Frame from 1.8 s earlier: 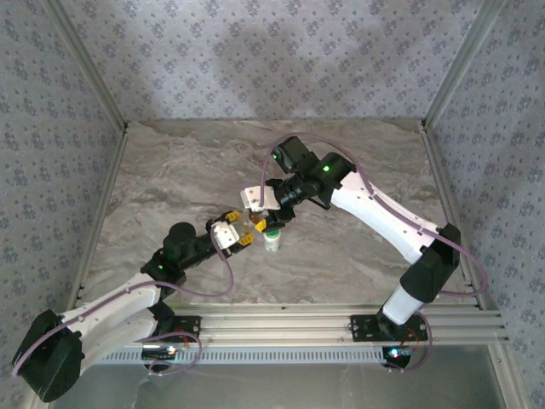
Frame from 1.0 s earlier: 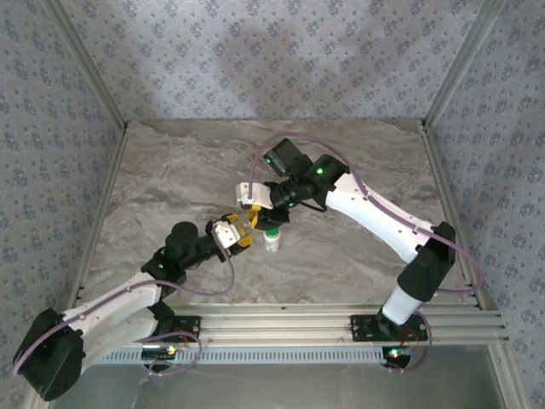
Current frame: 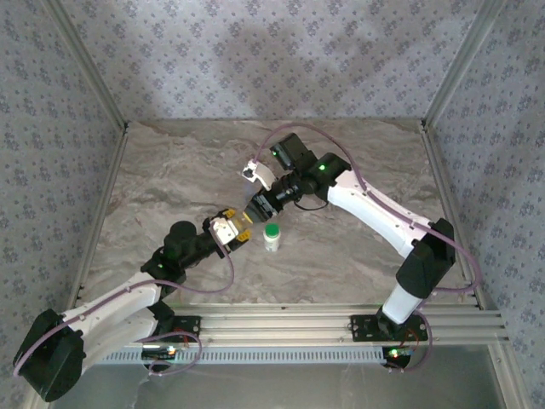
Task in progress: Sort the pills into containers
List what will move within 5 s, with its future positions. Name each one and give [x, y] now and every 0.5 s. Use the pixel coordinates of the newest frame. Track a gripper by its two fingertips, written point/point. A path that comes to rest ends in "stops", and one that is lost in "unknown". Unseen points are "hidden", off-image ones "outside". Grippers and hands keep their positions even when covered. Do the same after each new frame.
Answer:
clear pill bottle with orange cap: [241, 223] [241, 223] [241, 222] [241, 218] [264, 195] [308, 180] [344, 194] [328, 200] [321, 198] [321, 198] hidden
robot's left gripper: [240, 215]/[249, 229] [239, 216]/[249, 231] [239, 217]/[248, 231] [237, 216]/[247, 230] [230, 202]/[252, 229] [195, 189]/[227, 202] [155, 197]/[186, 190] [156, 199]/[187, 191] [157, 200]/[187, 192] [166, 202]/[195, 196] [177, 214]/[203, 209]
robot's right gripper: [246, 215]/[252, 207] [242, 217]/[249, 209] [243, 218]/[250, 210] [243, 214]/[248, 209] [257, 194]/[264, 190] [321, 169]/[330, 165] [340, 188]/[348, 185] [324, 194]/[331, 191] [312, 188]/[327, 182] [285, 197]/[299, 187] [270, 225]/[282, 214]

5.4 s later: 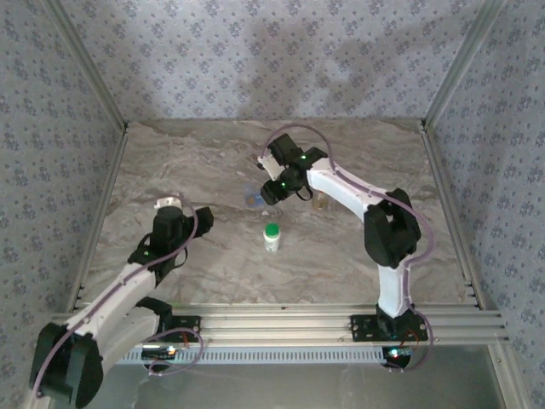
robot's left gripper: [182, 217]/[205, 210] [197, 198]/[216, 190] [205, 195]/[221, 188] [208, 197]/[222, 190] [230, 205]/[242, 199] [237, 207]/[247, 201] [234, 203]/[244, 197] [210, 197]/[220, 190] [219, 191]/[224, 188] [232, 195]/[236, 192] [245, 200]/[249, 199]
robot's right gripper: [267, 198]/[278, 191] [272, 194]/[282, 188] [267, 190]/[278, 185] [264, 193]/[276, 186] [273, 184]/[285, 181] [266, 192]/[277, 190] stops

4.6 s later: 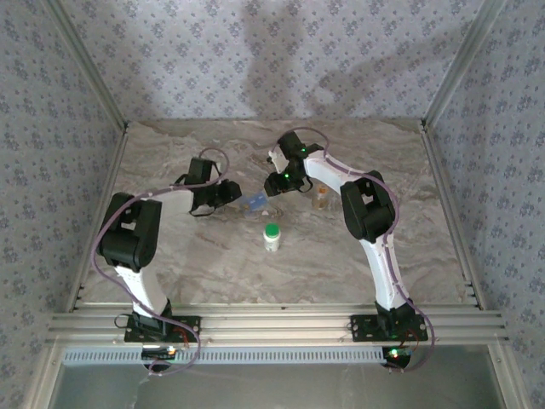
robot's left gripper: [236, 196]/[241, 193] [246, 201]/[249, 200] [249, 206]/[251, 206] [249, 207]/[250, 207] [250, 207]/[251, 207] [250, 207]/[252, 207] [246, 204]/[248, 204] [249, 206]/[250, 206] stops

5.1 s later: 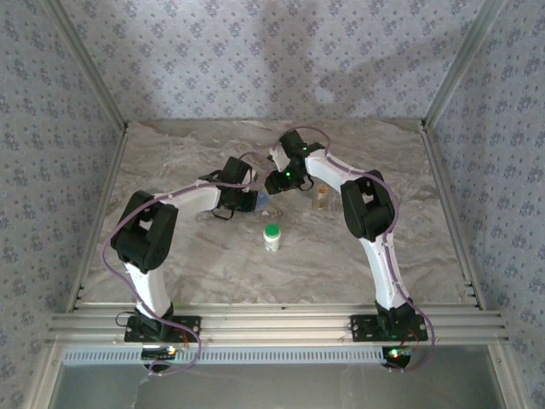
robot's left gripper: [251, 205]/[252, 205] [241, 189]/[252, 194] [241, 187]/[253, 199] [234, 190]/[248, 200] [234, 185]/[247, 195] [235, 196]/[246, 208] [238, 195]/[250, 207] [242, 197]/[252, 208] [240, 196]/[252, 207] [240, 197]/[252, 208] [234, 193]/[247, 203]
robot's right gripper: [270, 192]/[280, 189] [266, 194]/[275, 192] [264, 194]/[274, 192] [265, 192]/[275, 190] [264, 188]/[274, 185] [261, 189]/[270, 187] stops

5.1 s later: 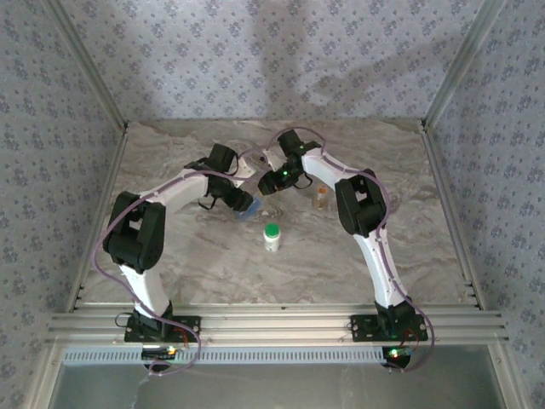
blue and clear pill organizer: [253, 205] [252, 207] [250, 209] [250, 208] [250, 207] [248, 204] [246, 201] [249, 200] [258, 201] [265, 203] [265, 203]
robot's left gripper: [234, 192]/[247, 203] [236, 199]/[249, 210] [239, 205]/[251, 217] [242, 207]/[250, 215] [243, 207]/[248, 211] [234, 202]/[244, 206] [227, 191]/[237, 195] [227, 189]/[238, 191] [236, 178]/[247, 181] [209, 173]/[228, 178] [195, 211]/[216, 216]
robot's right gripper: [261, 193]/[269, 190] [261, 197]/[268, 194] [261, 196]/[268, 194] [262, 197]/[268, 194] [263, 197]/[269, 194] [263, 197]/[269, 193] [263, 196]/[270, 192] [264, 196]/[270, 192] [277, 194]/[285, 190] [275, 175]/[286, 169] [279, 192]/[294, 179]

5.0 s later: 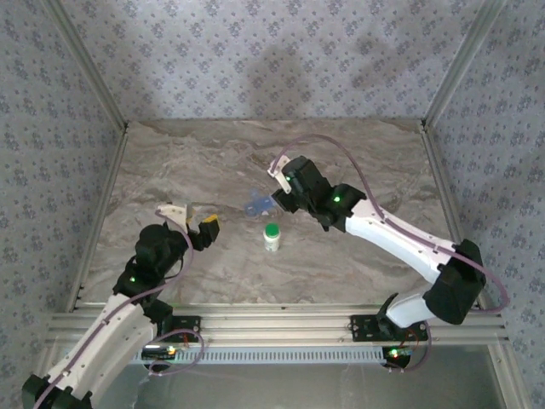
white pill bottle with green cap: [272, 238] [272, 238] [270, 238] [270, 238] [269, 238] [269, 238] [269, 238] [268, 240] [266, 239] [269, 227] [267, 221]
robot's left gripper: [195, 211]/[216, 216] [195, 213]/[217, 218] [195, 214]/[218, 219] [194, 212]/[217, 218] [193, 213]/[217, 219] [193, 213]/[217, 219] [193, 213]/[217, 219] [195, 215]/[218, 220] [196, 215]/[219, 221] [204, 216]/[226, 224] [215, 216]/[235, 228]
robot's right gripper: [279, 192]/[293, 179] [279, 222]/[293, 204] [276, 229]/[288, 211] [273, 227]/[285, 211] [272, 232]/[284, 217] [264, 233]/[277, 217] [265, 240]/[273, 229] [267, 238]/[271, 228] [268, 238]/[272, 228] [272, 224]/[276, 214] [271, 215]/[275, 205]

